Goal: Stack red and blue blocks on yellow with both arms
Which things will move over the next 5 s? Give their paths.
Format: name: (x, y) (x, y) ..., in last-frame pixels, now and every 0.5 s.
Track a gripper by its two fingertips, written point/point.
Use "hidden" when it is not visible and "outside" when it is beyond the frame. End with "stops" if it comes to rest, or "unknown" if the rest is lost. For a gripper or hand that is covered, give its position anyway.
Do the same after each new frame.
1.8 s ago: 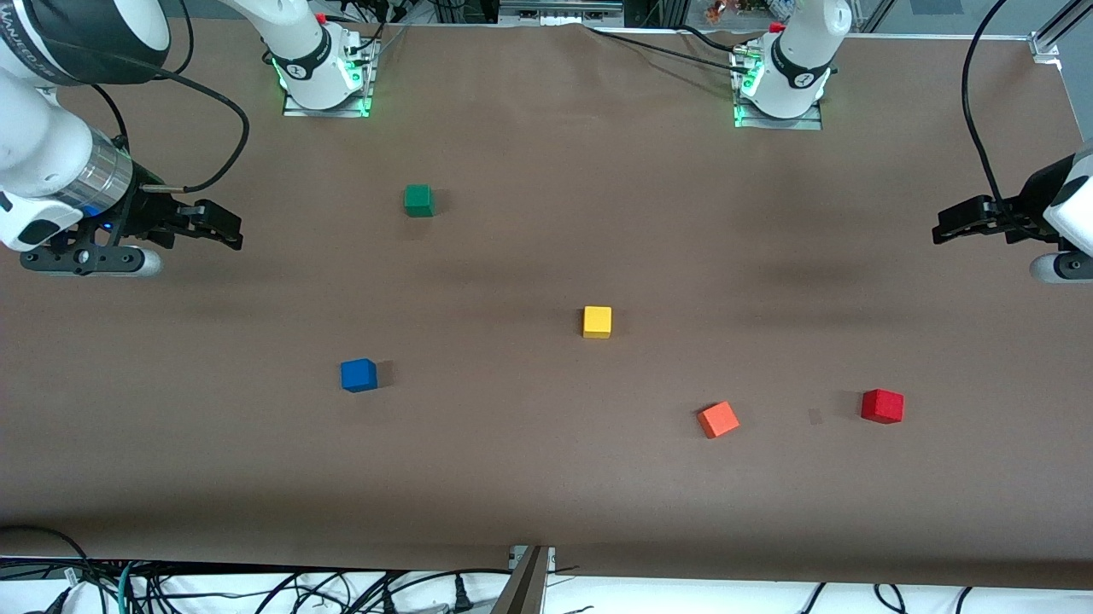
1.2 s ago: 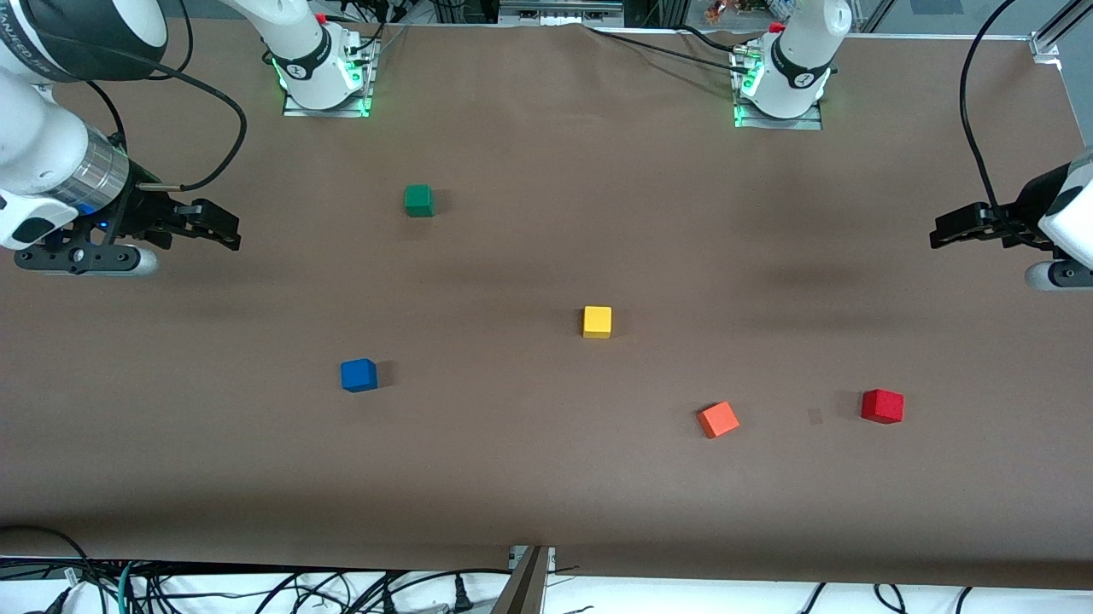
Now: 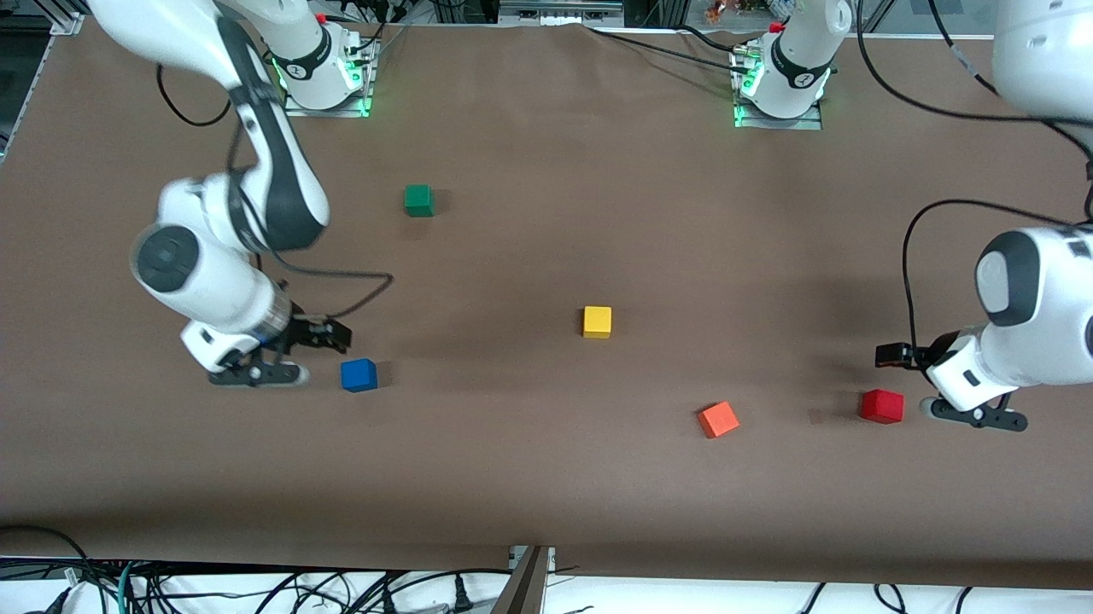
blue block: (359, 375) (359, 375) (359, 375) (354, 374) (341, 360) (328, 346) (316, 335) (319, 338) (322, 341) (326, 343) (332, 342)
red block: (883, 406) (883, 406) (881, 406) (878, 406) hidden hidden hidden hidden hidden (599, 312) (599, 312)
robot's left gripper: (880, 361)/(933, 370) (879, 384)/(928, 396) (862, 389)/(909, 402) (867, 394)/(894, 402) (825, 400)/(853, 409) (699, 362)/(727, 371) (610, 314)/(635, 327) (599, 306)/(623, 319) (592, 302)/(618, 312) stops
robot's right gripper: (290, 350)/(341, 349) (322, 374)/(369, 371) (333, 380)/(370, 378) (336, 381)/(364, 379) (318, 365)/(348, 362) (295, 338)/(329, 335) (297, 346)/(331, 343) (304, 351)/(337, 348) stops

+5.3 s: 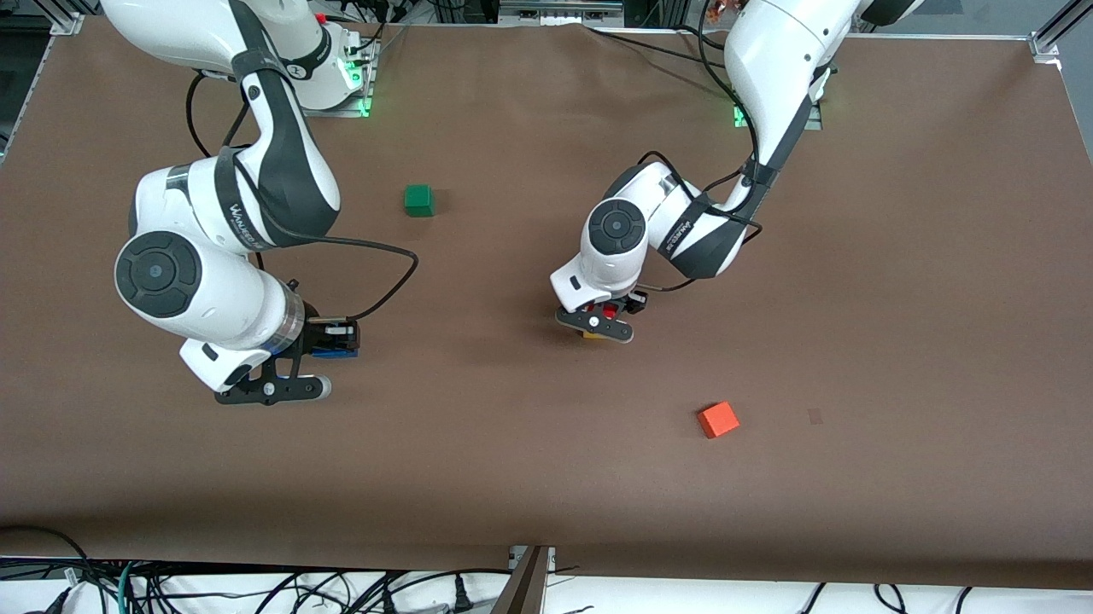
blue block: (335, 341) (356, 339) (412, 337) (511, 332) (582, 313) (600, 302) stops
robot's left gripper: (590, 300)/(616, 308) (579, 299)/(625, 307) (652, 334)/(708, 334) (845, 336)/(913, 330) (926, 311)/(995, 304) (970, 286)/(1041, 285) (969, 246)/(1038, 244) (969, 247)/(1036, 244) (965, 249)/(1030, 245) stops
robot's right gripper: (314, 348)/(348, 346) (326, 346)/(359, 345) (384, 341)/(416, 344) (495, 336)/(524, 345) (577, 305)/(602, 316) (584, 301)/(610, 312) (583, 302)/(609, 313) (585, 300)/(611, 310) (574, 296)/(619, 314) (527, 310)/(573, 332) (378, 302)/(434, 324)

